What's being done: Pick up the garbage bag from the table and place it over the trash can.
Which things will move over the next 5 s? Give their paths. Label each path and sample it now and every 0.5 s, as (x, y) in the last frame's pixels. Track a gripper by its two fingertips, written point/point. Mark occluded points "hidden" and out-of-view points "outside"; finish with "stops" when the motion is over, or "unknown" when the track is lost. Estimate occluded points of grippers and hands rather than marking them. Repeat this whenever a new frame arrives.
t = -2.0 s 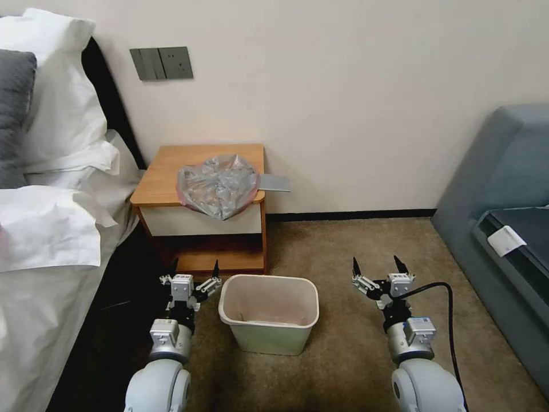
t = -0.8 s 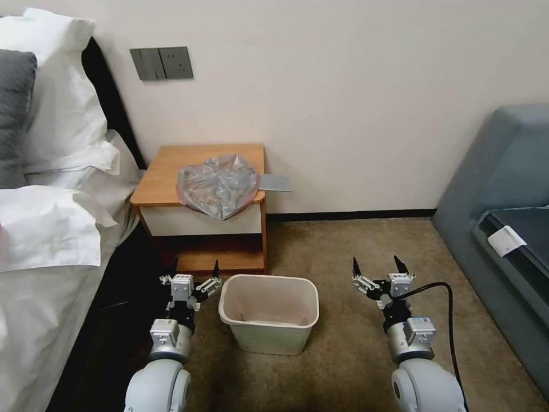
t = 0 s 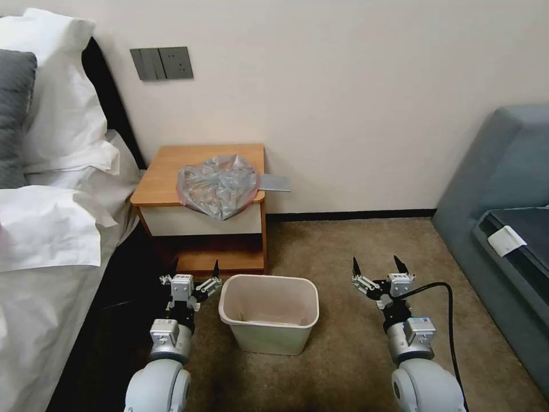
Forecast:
robot's left gripper: (178, 259)/(217, 260) (177, 259)/(216, 260) (148, 258)/(194, 255) (126, 266)/(178, 260) (127, 246)/(178, 242) (124, 248)/(176, 244) (128, 246)/(179, 242) (128, 249)/(179, 244) (124, 253)/(176, 248) stops
robot's right gripper: (394, 258)/(355, 260) (395, 256)/(354, 257) (412, 241)/(361, 242) (411, 247)/(360, 247) (399, 248)/(356, 244) (380, 242)/(345, 235) (351, 235)/(325, 224) (314, 217)/(309, 192) (287, 208)/(286, 184) (280, 192)/(279, 173) (277, 184)/(277, 178)

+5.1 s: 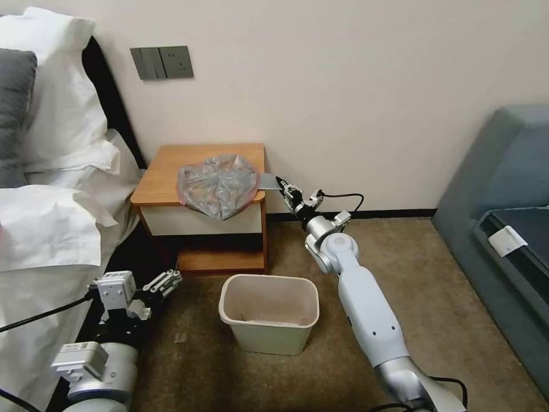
gray plastic garbage bag: (221, 185) (222, 209) (224, 275) (236, 302) (235, 304) (233, 304) (233, 304) (234, 304) (243, 304) (250, 303) (256, 303)
robot's left gripper: (122, 253)/(175, 248) (123, 250)/(176, 246) (128, 248)/(180, 245) (133, 248)/(183, 246) (136, 241)/(184, 238) (144, 254)/(189, 250) (187, 287)/(225, 283) (190, 291)/(215, 286) (207, 288)/(229, 285) (215, 287)/(237, 285) (221, 291)/(240, 290)
robot's right gripper: (277, 183)/(277, 180) (282, 211)/(282, 211) (283, 265)/(283, 265) (297, 288)/(294, 286) (322, 298)/(303, 285) (353, 273)/(325, 256) (366, 271)/(337, 254) (372, 274)/(343, 257) (373, 276)/(344, 259) (373, 278)/(344, 260) (372, 280)/(343, 262)

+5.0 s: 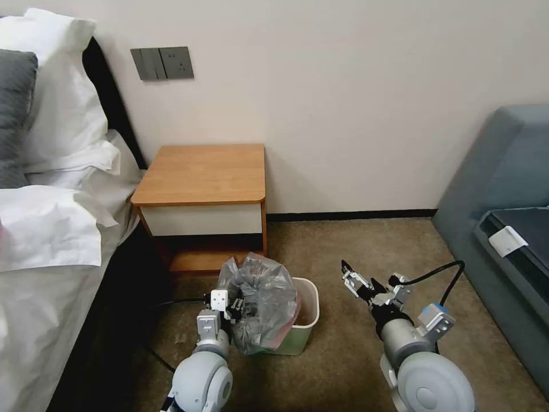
gray plastic garbage bag: (256, 303) (257, 303) (250, 296) (248, 289) (245, 282) (245, 279) (245, 279) (252, 261) stops
pale green trash can: (269, 313) (271, 313) (267, 297) (265, 291) (264, 285) (264, 282) (264, 282) (266, 281) (264, 273) (261, 268) (258, 267)
robot's left gripper: (221, 291)/(240, 290) (227, 294)/(238, 294) (220, 282)/(223, 281) (217, 259)/(220, 259) (214, 260)/(217, 260) (216, 259)/(219, 260) (216, 261)/(219, 261) (216, 265)/(219, 265) (211, 258)/(213, 258) (207, 248)/(209, 247) (205, 250)/(207, 249)
robot's right gripper: (372, 280)/(343, 262) (373, 283)/(344, 265) (356, 262)/(327, 251) (305, 267)/(277, 272) (291, 263)/(266, 263) (276, 261)/(266, 261) (273, 257)/(273, 257) (295, 220)/(295, 220) (304, 235)/(304, 235) (304, 244)/(304, 244) (304, 253)/(304, 253)

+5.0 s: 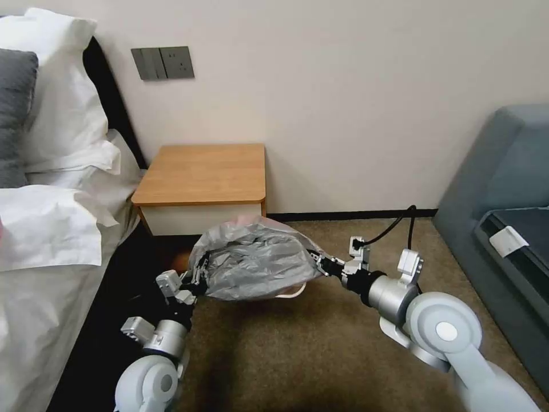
robot's right gripper: (304, 253)/(304, 253) (312, 255)/(311, 255) (309, 252)/(309, 252) (309, 246)/(309, 246) (315, 253)/(306, 253) (327, 248)/(302, 251) (294, 211)/(270, 235) (238, 245)/(233, 262) (248, 253)/(248, 253) (239, 259)/(239, 259) (241, 255)/(241, 255)

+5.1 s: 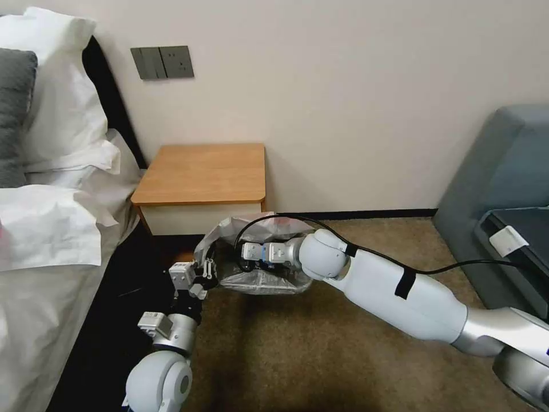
gray plastic garbage bag: (255, 254) (256, 253) (255, 252) (252, 249) (254, 248) (256, 253) (253, 254) (253, 259) (262, 287) (274, 306) (273, 311)
pale green trash can: (257, 259) (258, 258) (258, 256) (254, 253) (254, 252) (257, 257) (254, 259) (254, 264) (262, 292) (273, 313) (271, 316)
robot's left gripper: (211, 240)/(214, 240) (212, 239)/(215, 239) (212, 240)/(215, 239) (205, 242)/(208, 241) (204, 249)/(207, 249) (207, 242)/(210, 241) (203, 239)/(206, 239) (202, 244)/(205, 243) (213, 282)/(216, 281) (226, 297)/(230, 296) (211, 306)/(234, 299)
robot's right gripper: (242, 254)/(242, 254) (245, 254)/(245, 254) (246, 254)/(246, 255) (240, 245)/(239, 253) (255, 224)/(241, 251) (262, 233)/(241, 262) (261, 237)/(234, 257) (262, 249)/(230, 257) (296, 220)/(258, 233) (318, 225)/(279, 240) (318, 224)/(279, 238)

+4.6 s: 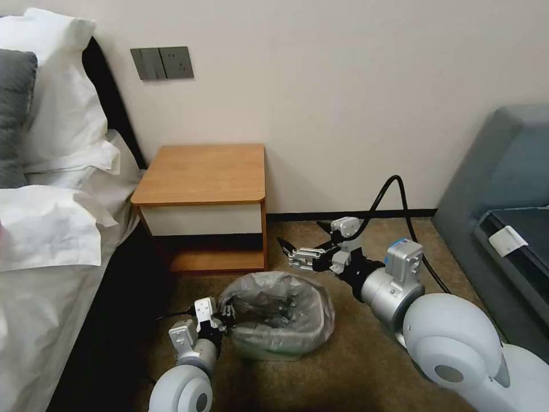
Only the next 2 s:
robot's left gripper: (225, 299)/(234, 296) (208, 306)/(234, 297) (195, 296)/(228, 284) (131, 283)/(176, 280) (127, 308)/(173, 303)
robot's right gripper: (319, 223)/(280, 238) (318, 224)/(279, 238) (342, 228)/(303, 239) (402, 267)/(357, 273) (428, 290)/(379, 291)

